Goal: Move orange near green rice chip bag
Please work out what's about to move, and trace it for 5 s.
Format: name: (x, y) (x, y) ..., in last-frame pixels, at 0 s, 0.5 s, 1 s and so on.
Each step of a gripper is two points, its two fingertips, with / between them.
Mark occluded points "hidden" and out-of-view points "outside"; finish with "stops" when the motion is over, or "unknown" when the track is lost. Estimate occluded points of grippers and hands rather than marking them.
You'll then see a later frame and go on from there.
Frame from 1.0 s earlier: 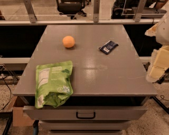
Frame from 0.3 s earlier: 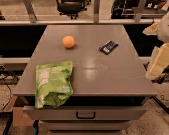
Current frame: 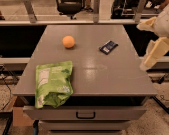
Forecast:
orange: (69, 42) (69, 42) (69, 42) (69, 42) (69, 42) (69, 42) (69, 42) (69, 42) (69, 42) (69, 42) (74, 39)
robot gripper: (143, 68)/(137, 27) (118, 58)/(118, 22) (105, 52)/(110, 18) (102, 52)/(108, 20) (95, 51)/(105, 23) (85, 51)/(94, 27) (78, 52)/(86, 30) (72, 51)/(79, 30) (68, 49)/(74, 31) (67, 46)/(69, 36) (72, 44)/(74, 34)

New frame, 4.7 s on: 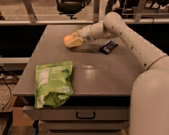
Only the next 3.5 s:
orange: (70, 41) (77, 38) (80, 43) (82, 52) (82, 58) (83, 61) stops
robot gripper: (67, 46)/(69, 36) (74, 43)/(76, 33) (78, 47)/(79, 38) (80, 57)/(80, 47) (81, 64)/(80, 53) (83, 68)/(81, 55) (90, 71)/(87, 49) (101, 63)/(107, 37)

